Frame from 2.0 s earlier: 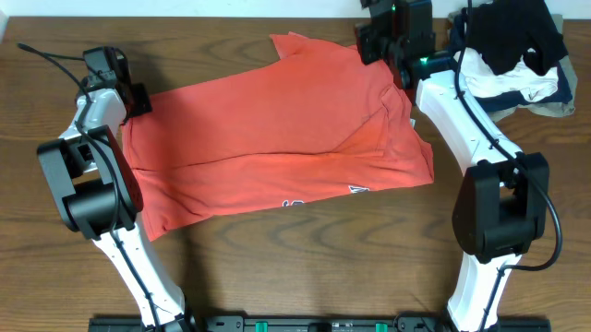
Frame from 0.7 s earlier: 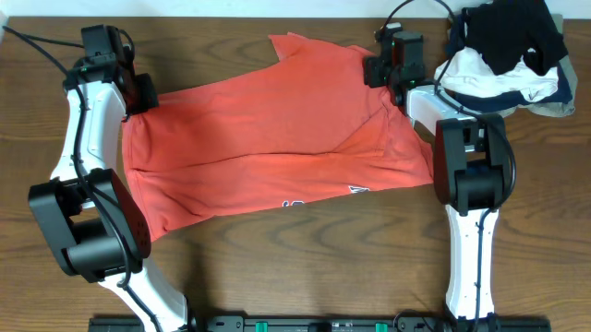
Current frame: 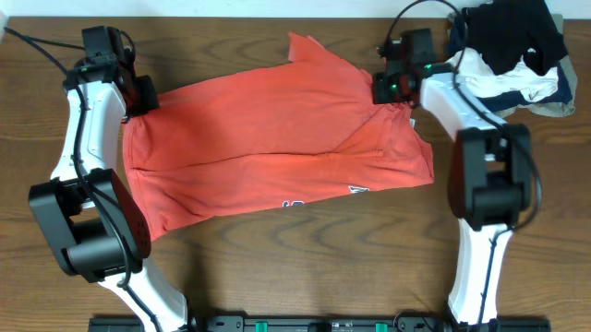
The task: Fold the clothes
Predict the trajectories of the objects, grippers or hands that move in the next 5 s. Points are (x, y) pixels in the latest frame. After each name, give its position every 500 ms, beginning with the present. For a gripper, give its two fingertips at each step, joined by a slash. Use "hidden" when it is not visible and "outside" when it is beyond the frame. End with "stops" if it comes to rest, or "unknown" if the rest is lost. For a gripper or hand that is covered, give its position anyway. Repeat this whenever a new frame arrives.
red T-shirt: (276, 138) (276, 142) (275, 145) (275, 147) (274, 143) (290, 113) (294, 119) (294, 130) (297, 135) stops
left gripper: (145, 108)/(151, 105) (145, 107)/(150, 105) (144, 106)/(150, 104) (143, 104)/(149, 101) (142, 100)/(148, 97) (141, 91)/(147, 88) (143, 95)/(148, 92) (144, 106)/(150, 103) (143, 124)/(154, 120) (139, 138)/(172, 132) (149, 137)/(166, 133)
right gripper: (379, 94)/(384, 94) (364, 93)/(370, 93) (332, 93)/(337, 91) (319, 86)/(325, 84) (327, 77)/(332, 75) (351, 30)/(356, 29) (368, 55)/(373, 54) (399, 87)/(407, 86) (399, 108)/(416, 108) (392, 101)/(419, 101) (391, 98)/(418, 98)

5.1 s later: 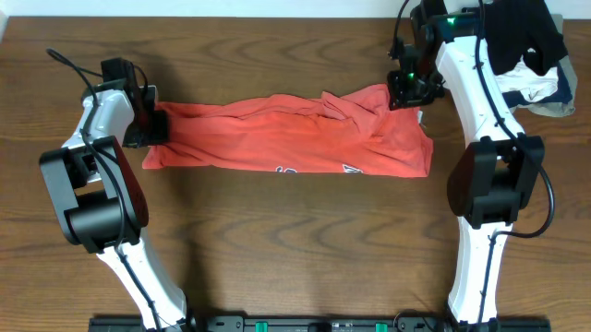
red T-shirt: (296, 135) (291, 136) (305, 133) (322, 135) (325, 136) (324, 136) (324, 135) (332, 135) (337, 136) (334, 135) (328, 134)
left gripper: (151, 136)/(164, 134) (146, 130)/(152, 127) (197, 111)/(203, 111) (273, 118)/(279, 120) (301, 122)/(307, 125) (287, 119)/(316, 127) (227, 107)/(274, 111) (197, 101)/(247, 103) stops
right gripper: (391, 98)/(418, 98) (389, 95)/(417, 95) (389, 94)/(417, 94) (389, 94)/(417, 94) (389, 94)/(417, 94) (386, 97)/(414, 97) (377, 118)/(393, 118) (391, 121)/(402, 121) (406, 124)/(424, 125) (401, 134)/(414, 135) (388, 127)/(396, 130)

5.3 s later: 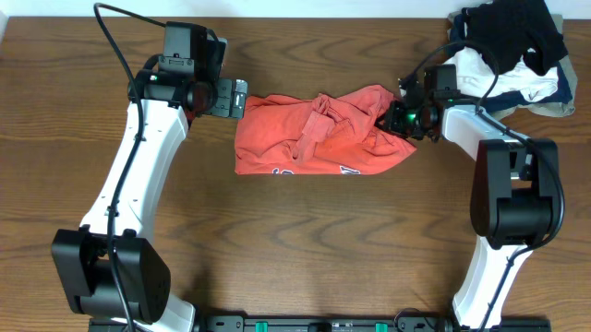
red T-shirt: (324, 133) (348, 129) (371, 125) (361, 135) (356, 139) (356, 139) (350, 130) (349, 111) (351, 98) (358, 90) (370, 73)
left gripper: (195, 100)/(245, 101) (177, 99)/(227, 99) (160, 98)/(210, 96) stops
right gripper: (380, 123)/(385, 126) (380, 107)/(386, 110) (380, 90)/(386, 93) (327, 122)/(334, 124) (337, 138)/(349, 139) (351, 158)/(365, 157) (370, 149)/(379, 149) (368, 118)/(375, 120) (346, 110)/(356, 114) (328, 123)/(340, 130) (344, 109)/(351, 113)

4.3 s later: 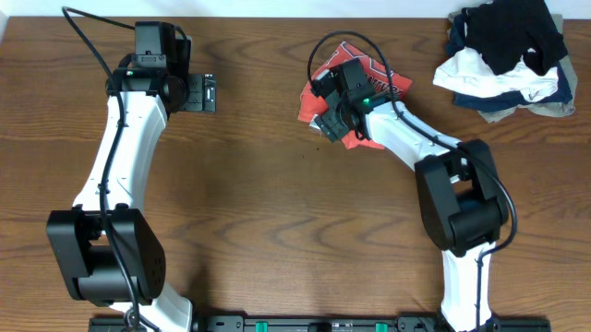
red T-shirt: (354, 97) (366, 80) hidden hidden hidden hidden (519, 18) stops
right gripper: (322, 129)/(336, 136) (337, 115)/(347, 119) (400, 73)/(407, 75) (493, 20)/(500, 20) (493, 24)/(514, 21) (473, 30)/(510, 25) (448, 39)/(500, 30) (419, 69)/(475, 54) (405, 89)/(461, 72) (407, 125)/(464, 108) (418, 180)/(477, 161)

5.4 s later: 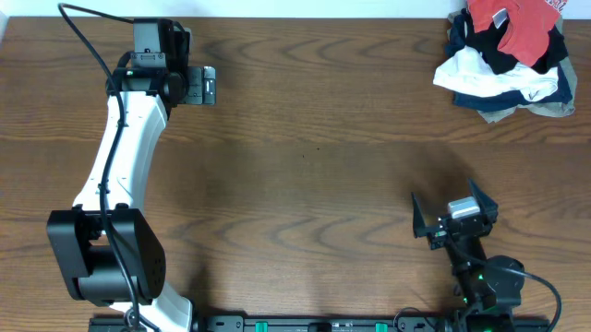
left gripper: (164, 91)/(214, 89) (164, 91)/(214, 89) (164, 93)/(214, 91) (160, 94)/(211, 91) (138, 110)/(193, 103) (127, 181)/(184, 174) (127, 187)/(183, 178) (127, 193)/(183, 183) stops

